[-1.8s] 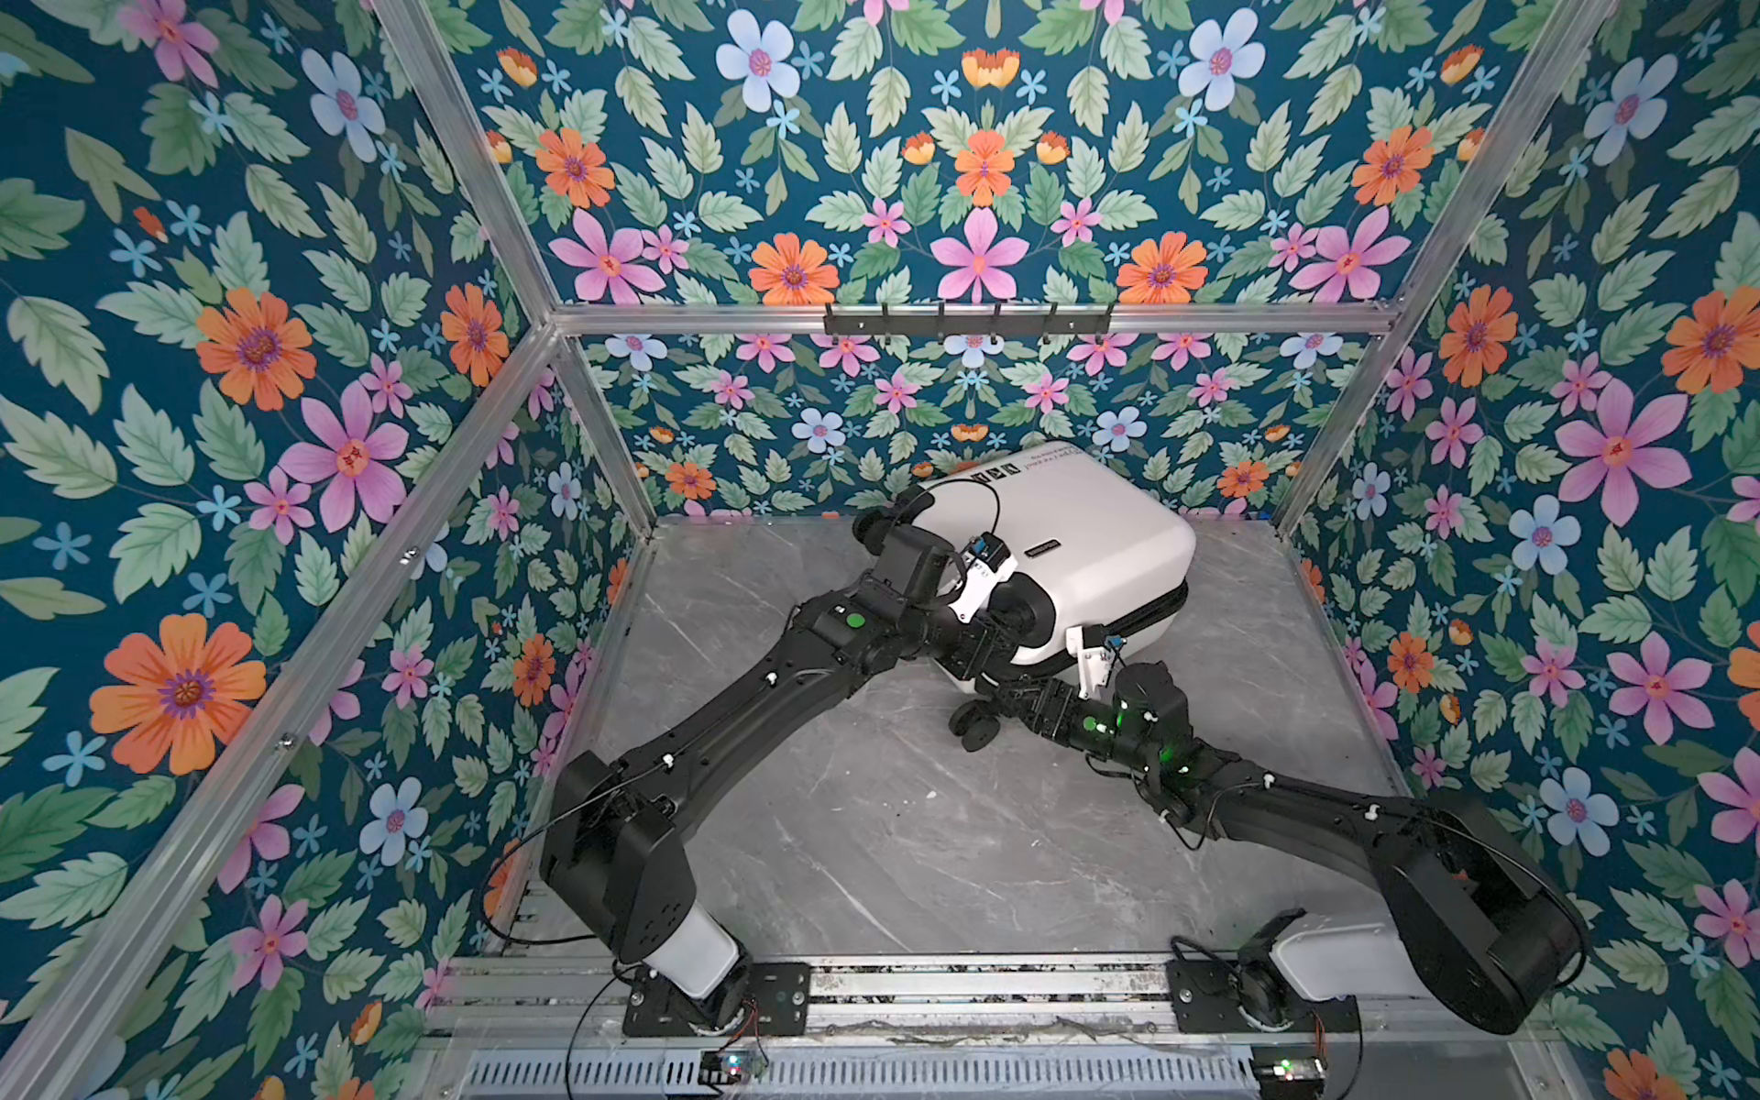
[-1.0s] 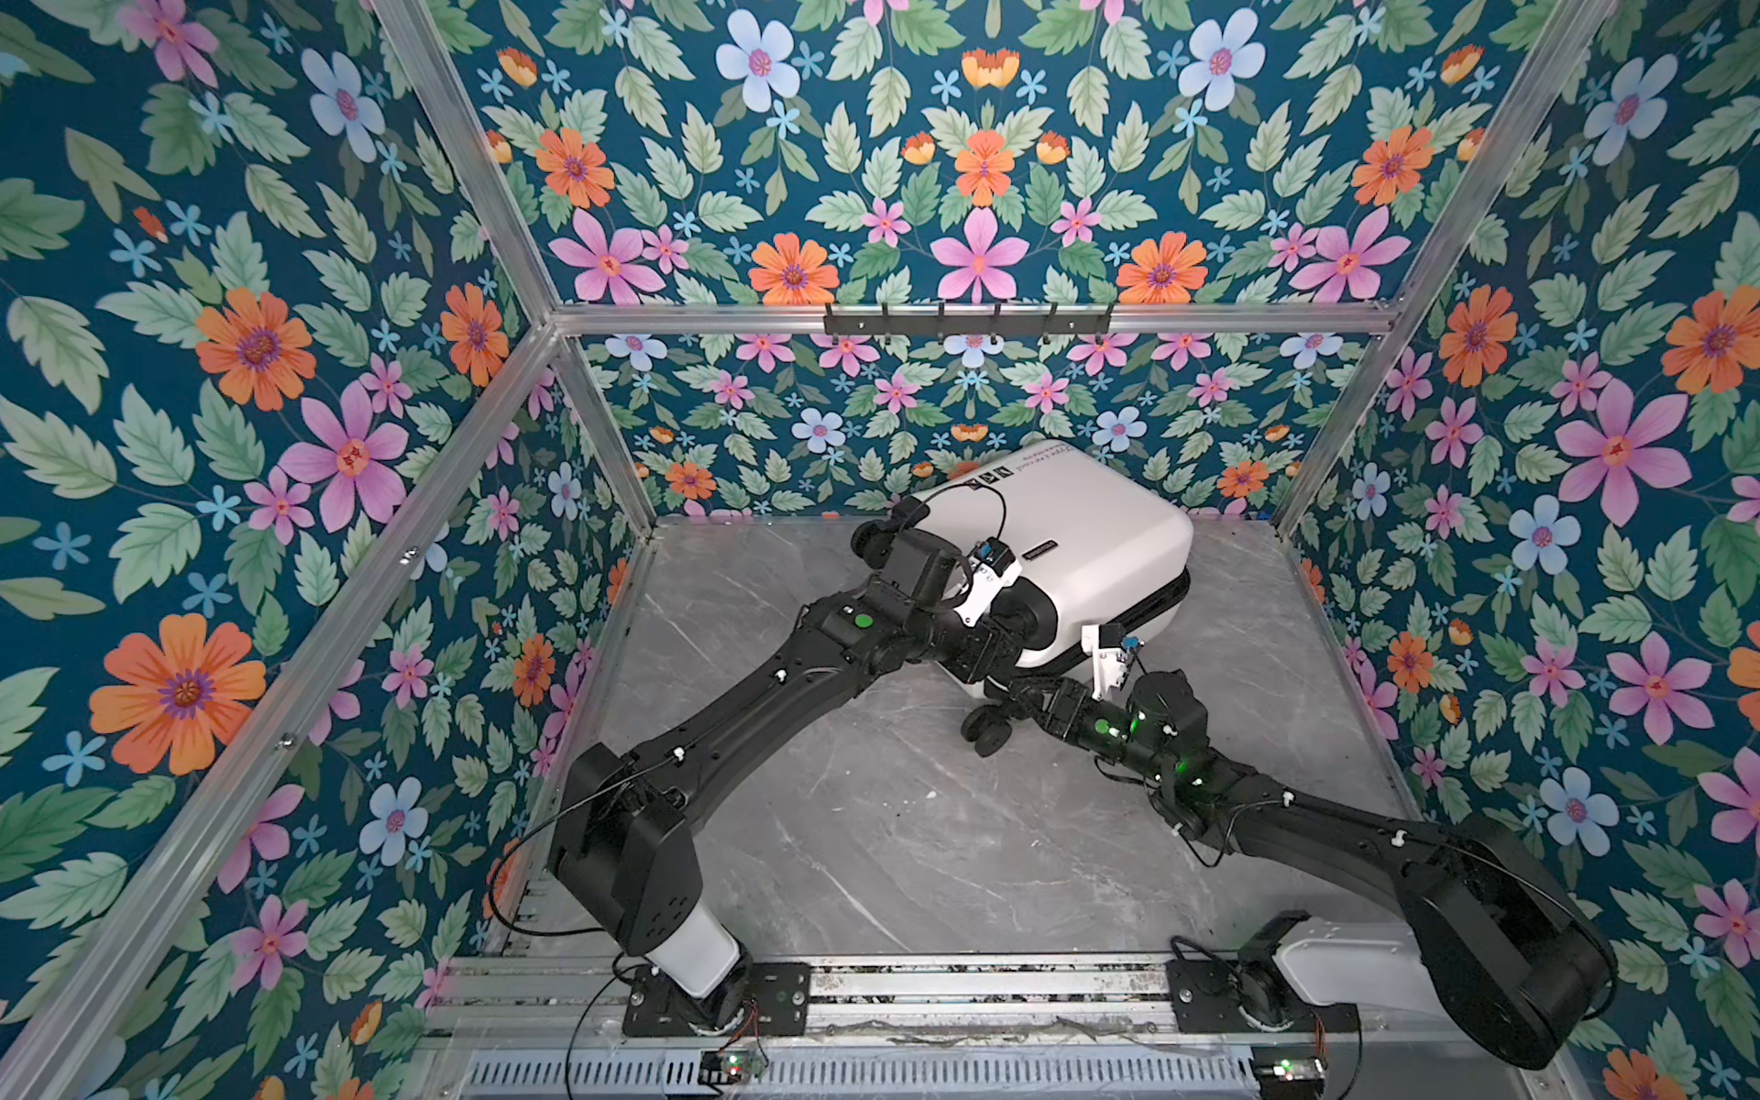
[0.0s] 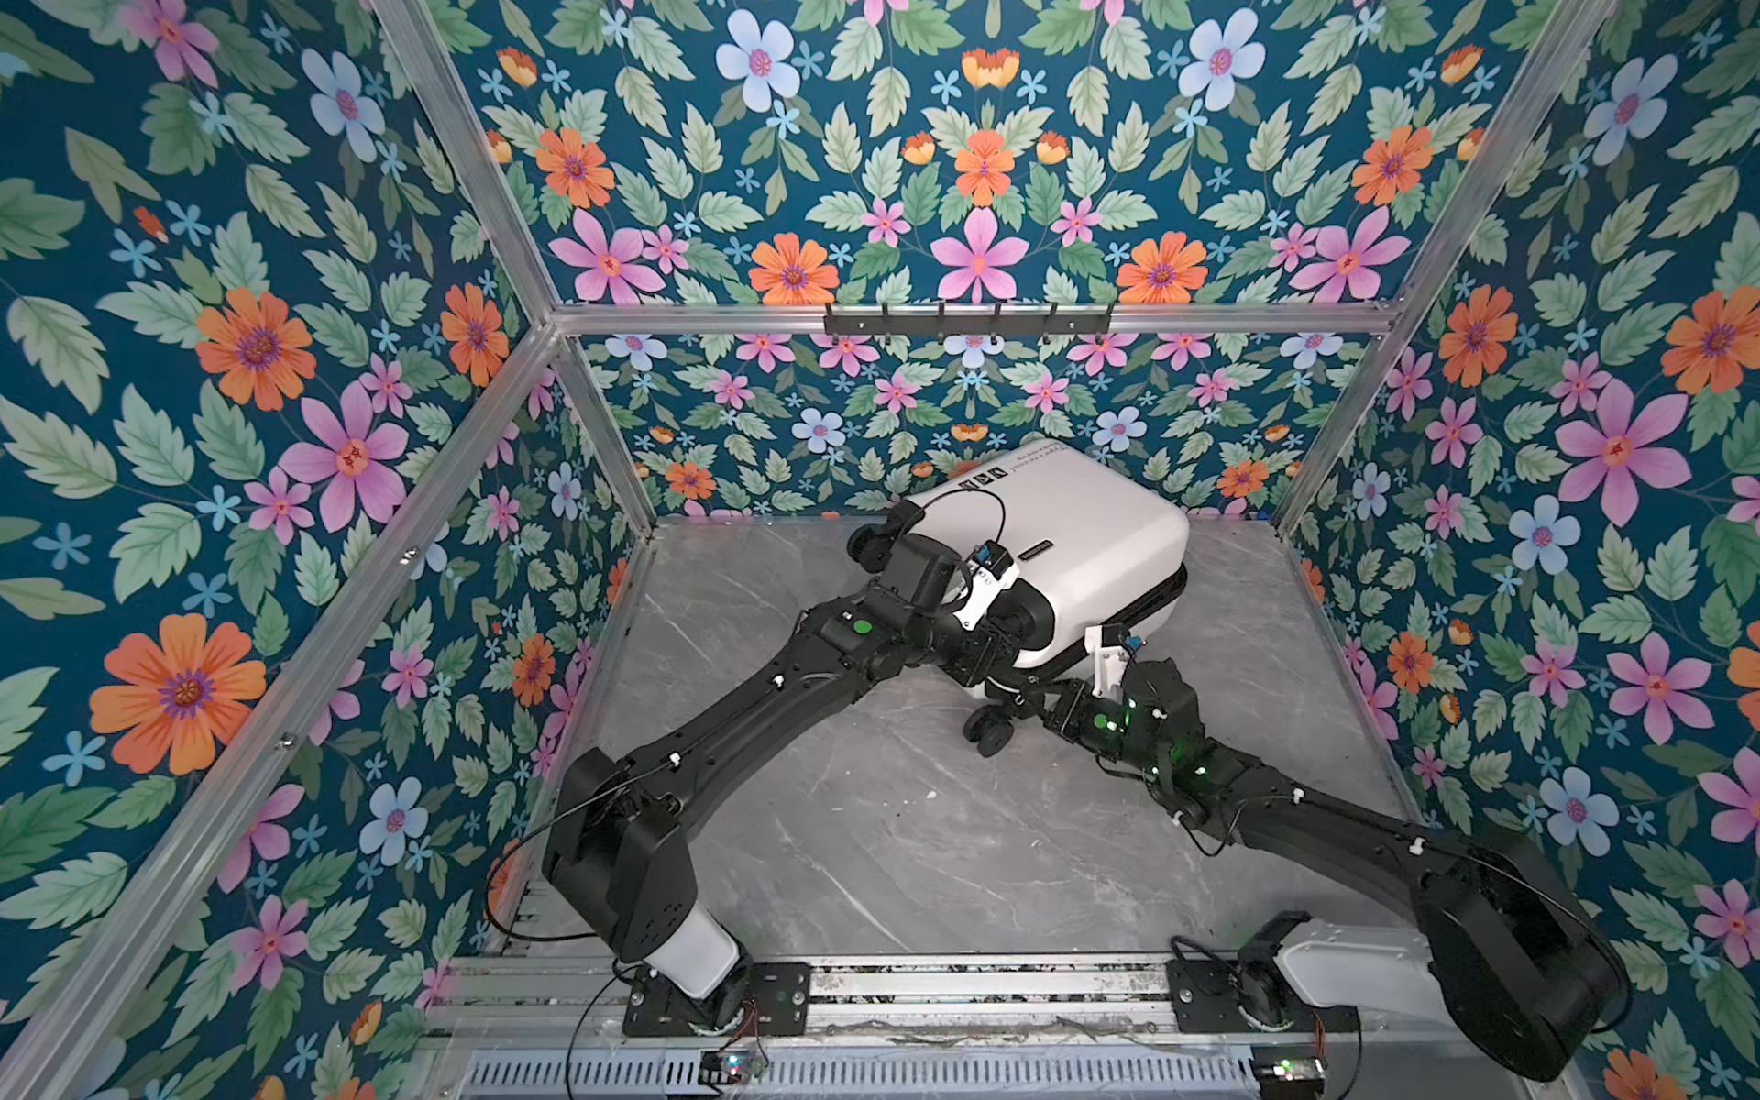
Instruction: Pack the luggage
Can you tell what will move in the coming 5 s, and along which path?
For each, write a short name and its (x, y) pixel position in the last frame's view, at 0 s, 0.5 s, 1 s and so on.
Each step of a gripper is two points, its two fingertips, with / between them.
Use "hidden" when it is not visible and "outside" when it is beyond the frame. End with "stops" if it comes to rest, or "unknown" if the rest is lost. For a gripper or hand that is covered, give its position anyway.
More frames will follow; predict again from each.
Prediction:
white hard-shell suitcase: (1039, 575) (1034, 583) (1024, 592) (1000, 601) (953, 605) (893, 609) (865, 611) (866, 611) (870, 602) (878, 580) (890, 565)
robot's left gripper: (993, 635)/(1013, 650) (985, 644)/(1005, 659) (971, 662)/(992, 678) (951, 678)/(972, 695) (931, 688)/(953, 704) (891, 697)/(916, 709) (858, 693)/(918, 708) (757, 696)/(809, 672) (711, 681)/(733, 658) (703, 606)/(724, 583) (732, 584)/(757, 562)
robot's right gripper: (1025, 687)/(1026, 688) (1045, 693)/(1046, 693) (1094, 676)/(1095, 677) (1139, 637)/(1140, 638) (1135, 626)/(1136, 627) (1141, 670)/(1163, 690) (1111, 576)/(1127, 597) (1077, 558)/(1091, 578) (1067, 541)/(1080, 561) (1054, 520)/(1066, 536) (1041, 501)/(1055, 522)

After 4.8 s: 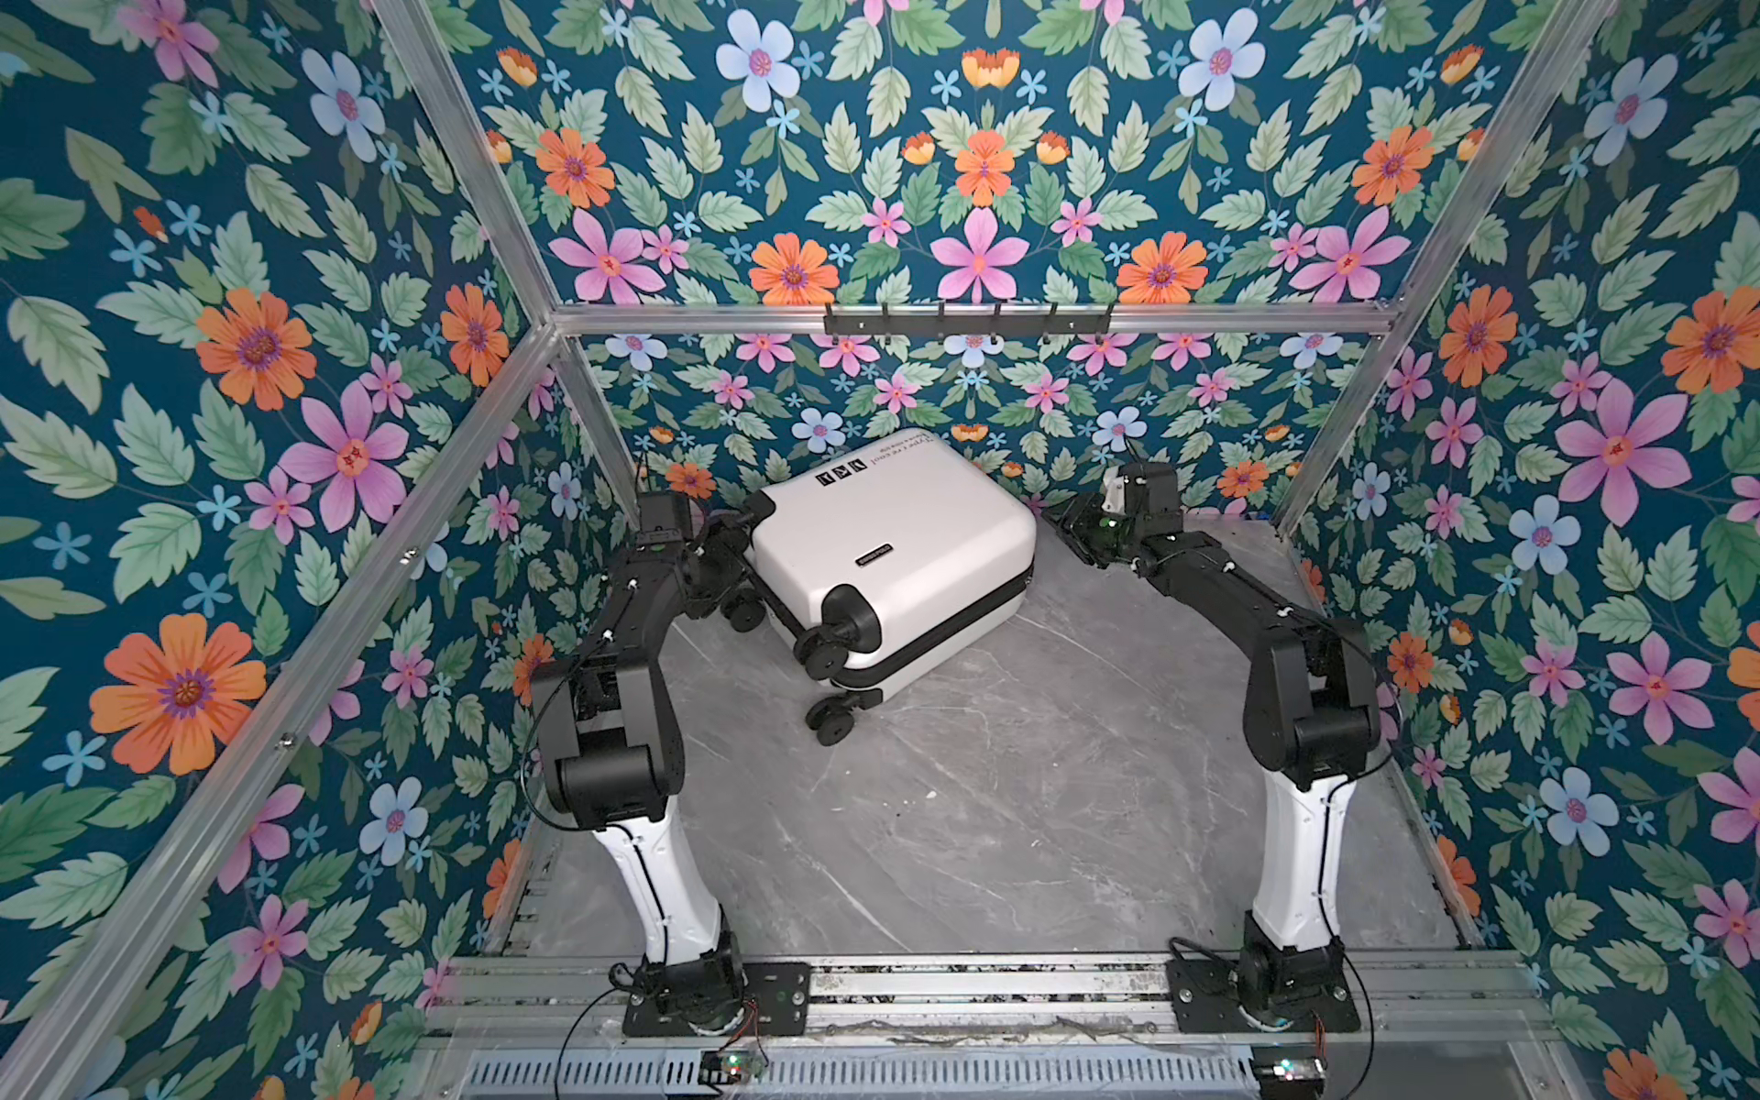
white hard-shell suitcase: (883, 566) (901, 563) (901, 584) (915, 611) (948, 615) (954, 621) (961, 616) (969, 604) (986, 585) stops
robot's left gripper: (721, 590)/(744, 567) (751, 572)/(776, 551) (748, 579)/(776, 559) (757, 574)/(789, 558) (824, 567)/(858, 546) (770, 566)/(808, 538) (807, 679)/(838, 653) (788, 627)/(817, 599) (805, 560)/(836, 534) (779, 633)/(812, 603) (801, 692)/(830, 661)
robot's right gripper: (1047, 510)/(1061, 527) (1037, 503)/(1045, 526) (1024, 537)/(1030, 557) (1024, 619)/(1035, 637) (1095, 668)/(1116, 690) (1134, 679)/(1158, 703) (1127, 649)/(1150, 671) (1109, 680)/(1126, 704) (1114, 688)/(1125, 710) (1101, 651)/(1107, 669) (1090, 645)/(1094, 662)

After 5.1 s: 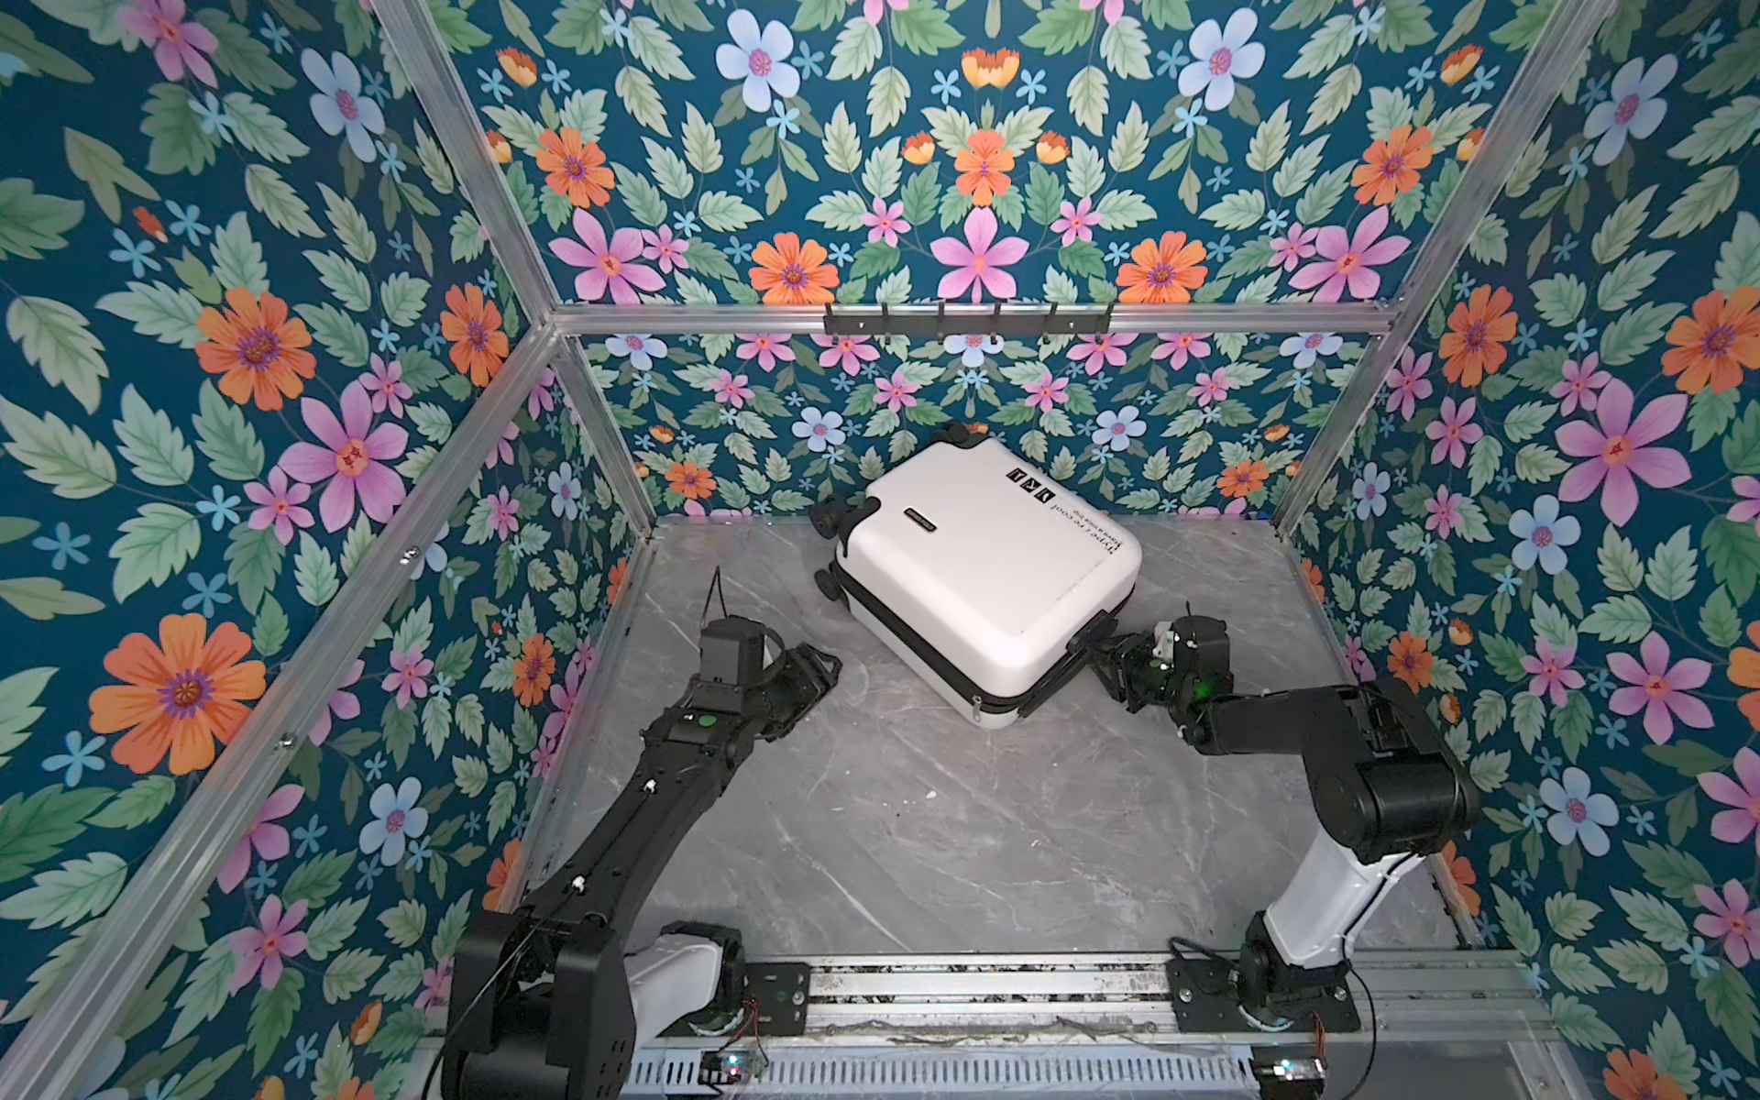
robot's left gripper: (808, 693)/(837, 663) (883, 700)/(920, 685) (911, 722)/(951, 726) (932, 703)/(967, 712) (949, 704)/(962, 708) (943, 695)/(943, 695) (939, 696)/(939, 696) (964, 726)/(964, 726) (994, 733)/(994, 733) (892, 710)/(939, 733) (910, 704)/(947, 722)

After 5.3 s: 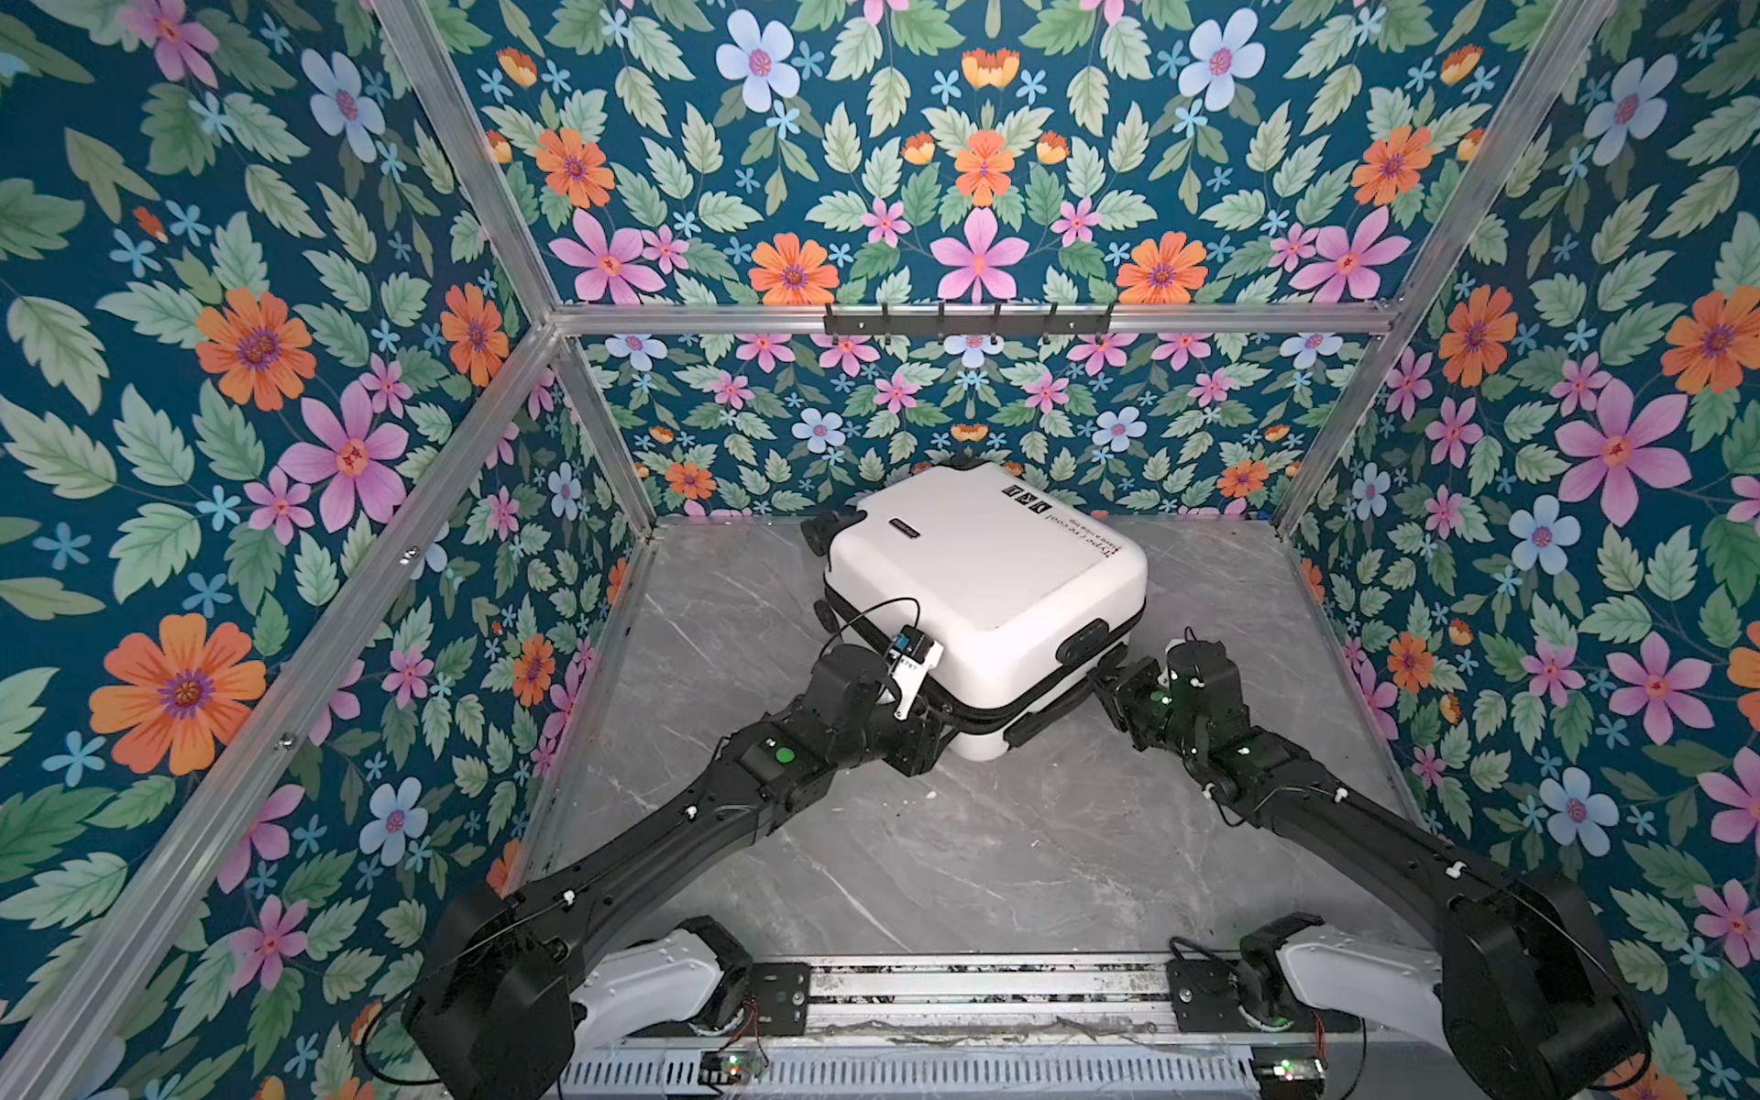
robot's left gripper: (926, 706)/(958, 724) (926, 710)/(950, 725) (902, 692)/(937, 713) (909, 684)/(937, 701) (911, 684)/(935, 698) (913, 674)/(922, 679) (907, 667)/(923, 675) (892, 690)/(918, 705) (912, 694)/(937, 712) (921, 698)/(950, 718) (919, 706)/(950, 728)

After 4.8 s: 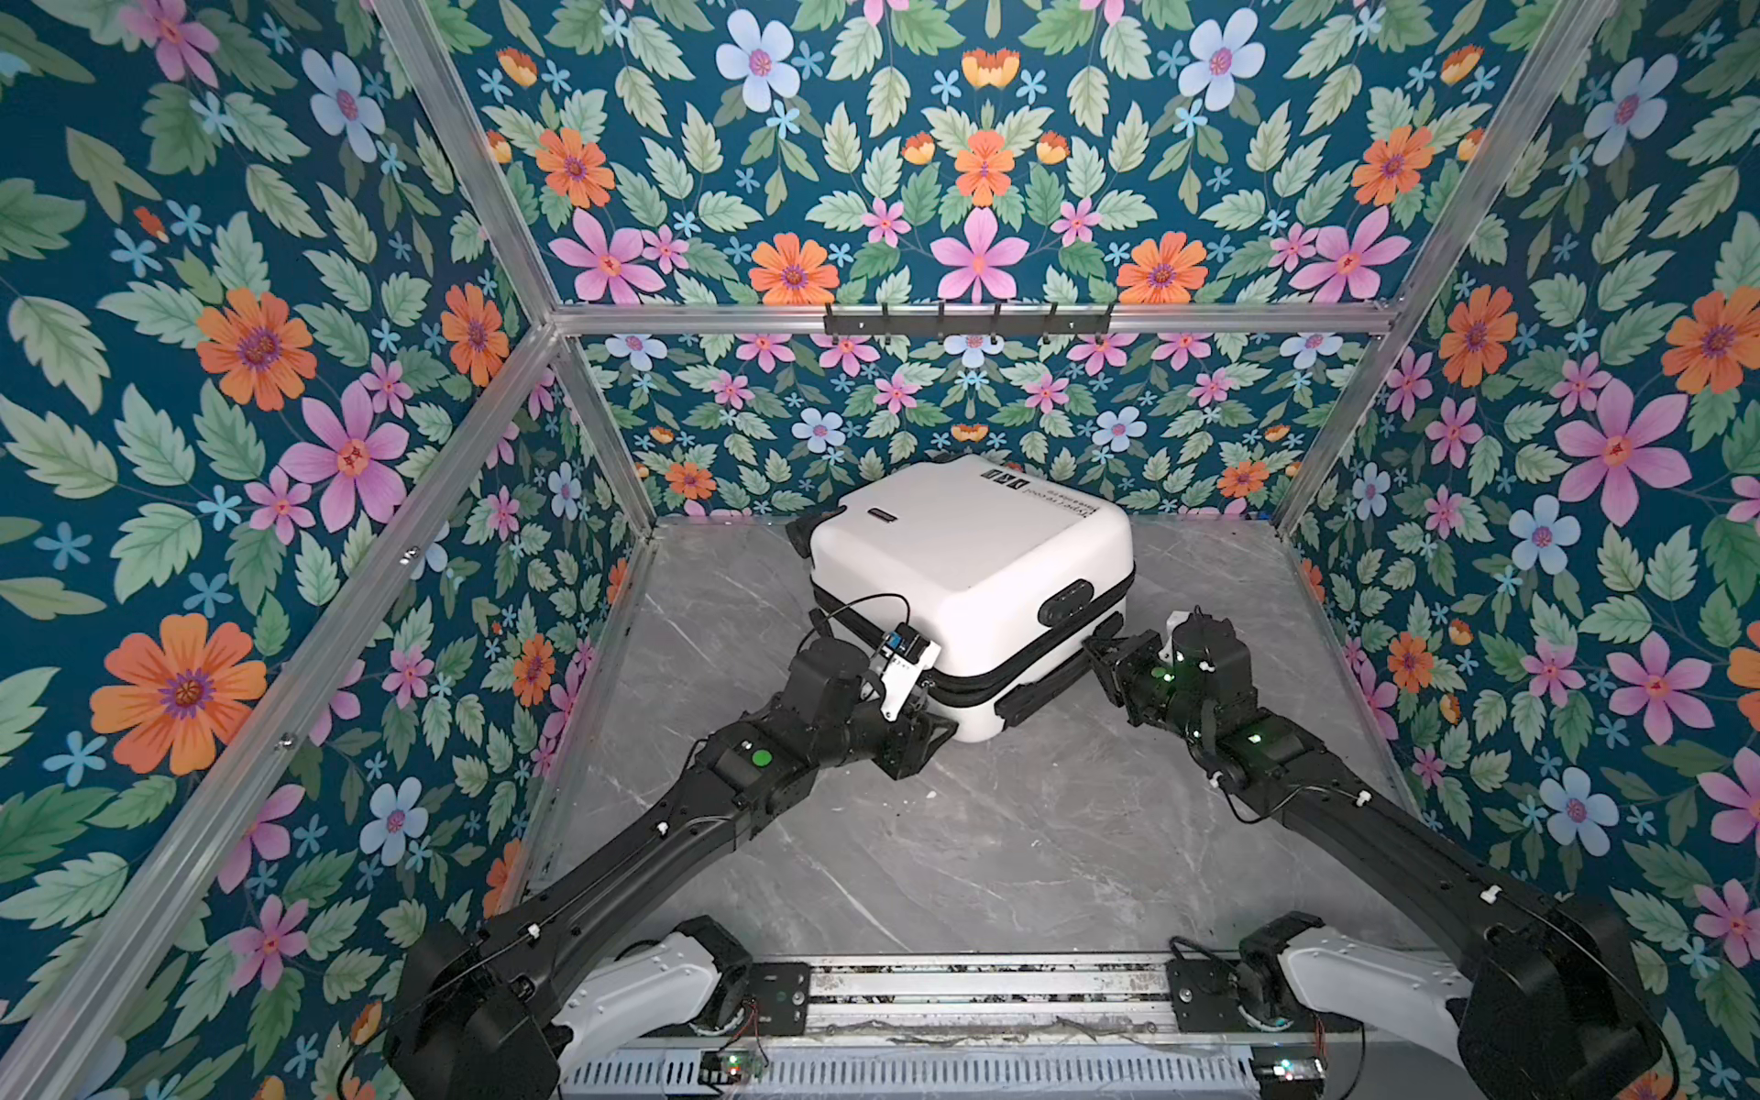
robot's left gripper: (928, 706)/(956, 727) (907, 697)/(937, 716) (921, 691)/(936, 699) (925, 693)/(942, 703) (935, 693)/(946, 700) (934, 691)/(934, 691) (923, 688)/(923, 688) (911, 681)/(938, 695) (928, 676)/(936, 681) (929, 657)/(930, 657) (895, 665)/(929, 685)

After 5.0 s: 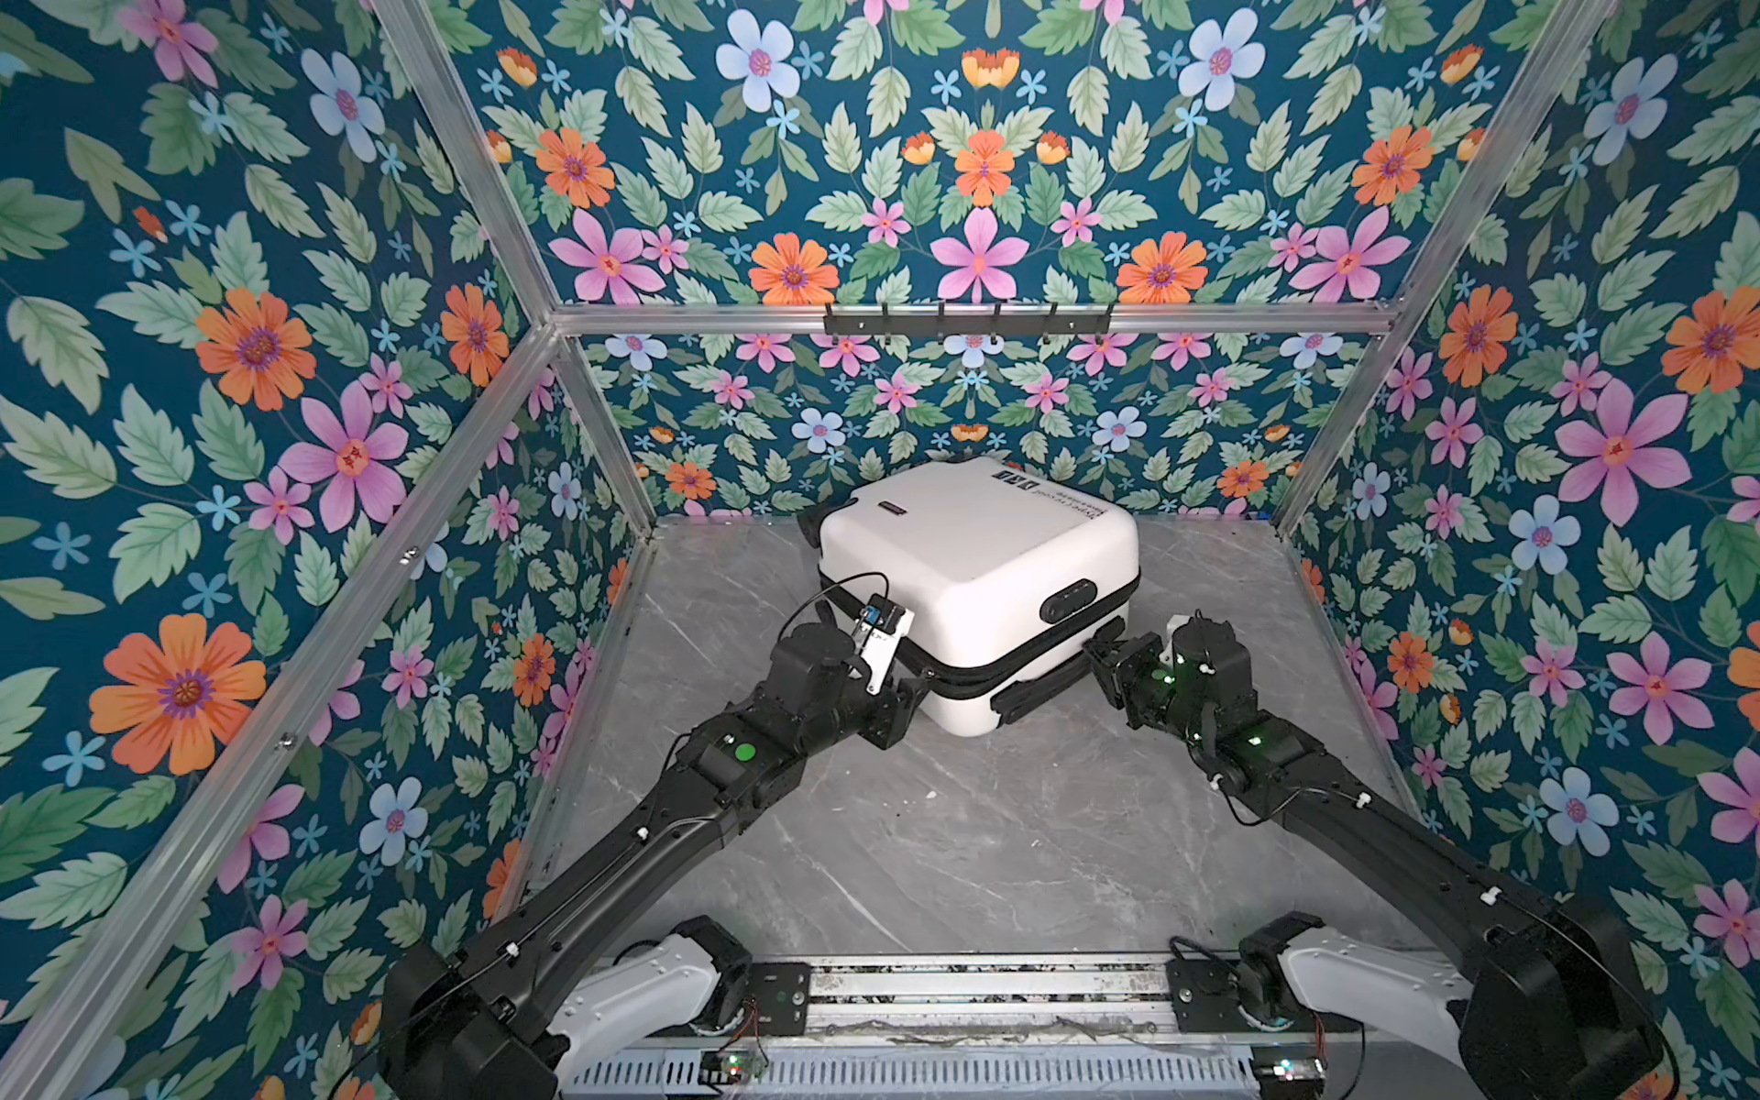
robot's left gripper: (895, 665)/(929, 685) (893, 675)/(924, 697) (913, 675)/(938, 697) (929, 681)/(942, 692) (939, 680)/(953, 691) (948, 683)/(955, 689) (945, 680)/(948, 682) (942, 674)/(950, 680) (950, 667)/(955, 671) (947, 666)/(947, 666) (955, 697)/(956, 697)

